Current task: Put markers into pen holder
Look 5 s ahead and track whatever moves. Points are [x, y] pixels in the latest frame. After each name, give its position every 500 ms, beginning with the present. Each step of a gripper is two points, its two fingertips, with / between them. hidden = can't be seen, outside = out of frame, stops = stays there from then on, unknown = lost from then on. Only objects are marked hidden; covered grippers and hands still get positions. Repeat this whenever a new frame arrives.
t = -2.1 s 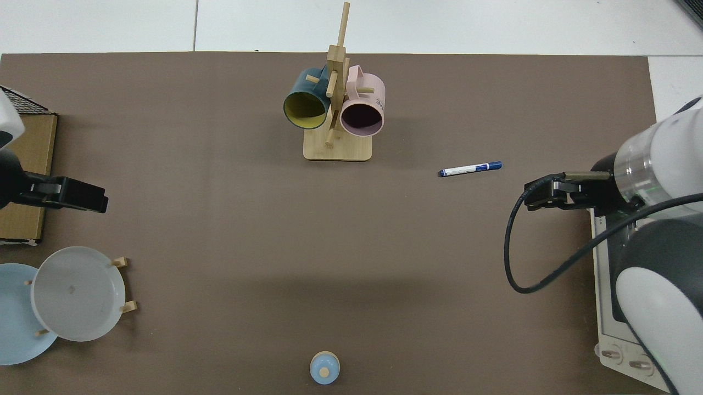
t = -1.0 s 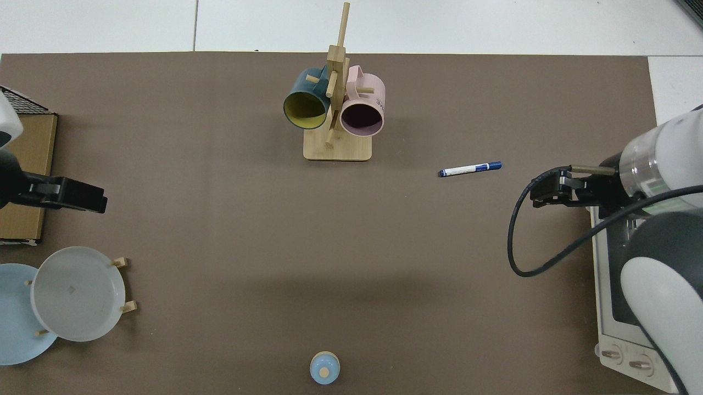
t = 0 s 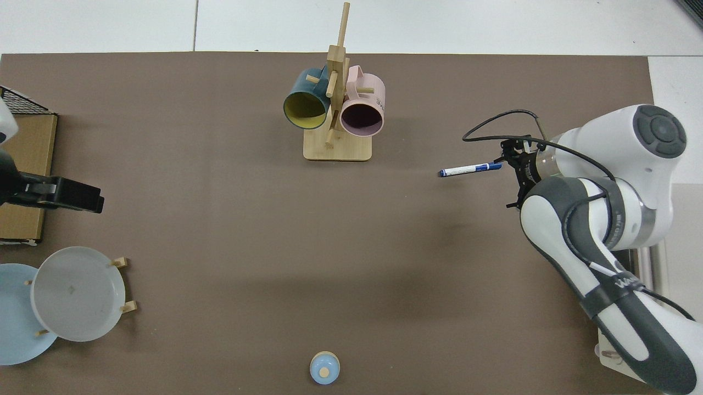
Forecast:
white marker with blue cap: [470, 169] [470, 169] [470, 169] [470, 169] [470, 169] [470, 169] [470, 171] [473, 177] [496, 195] [508, 214] [404, 242]
left gripper: [103, 205]/[100, 196] [102, 208]/[99, 199] [102, 213]/[99, 204] [103, 214]/[100, 206] [103, 216]/[100, 207] [103, 218]/[100, 209] [103, 219]/[100, 210] [103, 219]/[100, 211] [113, 222]/[109, 213] [122, 225]/[118, 216] [157, 235]/[155, 226]
right gripper: [509, 204]/[499, 160] [480, 198]/[478, 157] [475, 193]/[474, 153] [477, 191]/[474, 154] [477, 188]/[474, 157] [479, 182]/[476, 160] [480, 177]/[478, 164] [482, 181]/[480, 172] [509, 197]/[507, 189] [523, 216]/[521, 206] [422, 247]/[421, 236]

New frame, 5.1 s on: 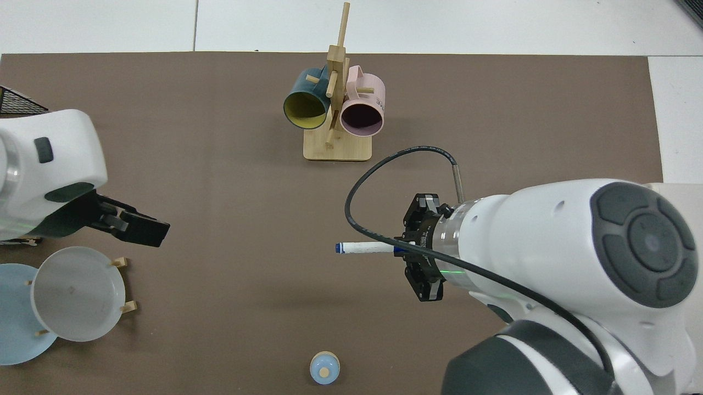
white marker with blue cap: [379, 248] [366, 244] [346, 244] [336, 248] [333, 245] [335, 239] [338, 237] [341, 234] [345, 230] [343, 219] [269, 195]
left gripper: [165, 237]/[164, 228] [212, 239]/[202, 209] [281, 246]/[258, 178] [315, 260]/[301, 193] [335, 258]/[323, 205] [338, 248]/[332, 221] [339, 243]/[335, 230] [340, 239]/[337, 230] [341, 237]/[338, 228] [325, 230]/[321, 220] [253, 206]/[248, 197]
right gripper: [397, 253]/[397, 242] [384, 248]/[383, 237] [364, 246]/[363, 235] [356, 248]/[354, 238] [354, 245]/[352, 235] [356, 238]/[354, 228] [359, 236]/[357, 226] [364, 237]/[360, 220] [373, 238]/[365, 210] [410, 227]/[397, 192] [478, 201]/[475, 188]

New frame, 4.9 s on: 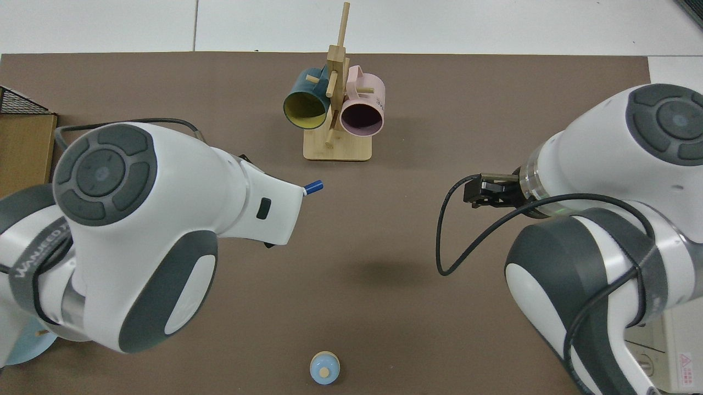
white marker with blue cap: [286, 198] [184, 181] [80, 159] [4, 149] hidden hidden hidden hidden hidden hidden hidden
left gripper: [269, 208]/[265, 200] [168, 193]/[164, 184] [83, 173]/[79, 165] outside outside outside outside outside outside outside outside
right gripper: [468, 201]/[465, 189] [514, 202]/[512, 189] [508, 220]/[506, 207] [508, 242]/[506, 230] [518, 227]/[516, 214] [528, 204]/[527, 191] stops

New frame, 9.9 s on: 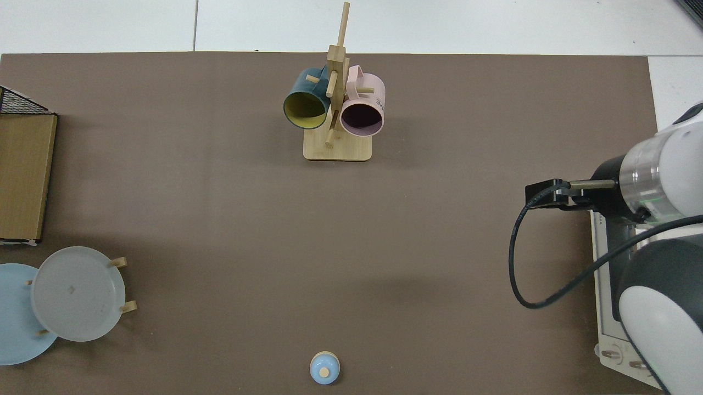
left gripper: outside outside outside outside outside outside outside [32, 204]/[34, 196] [56, 207]/[58, 198] [64, 209]/[66, 200] [58, 210]/[60, 202]

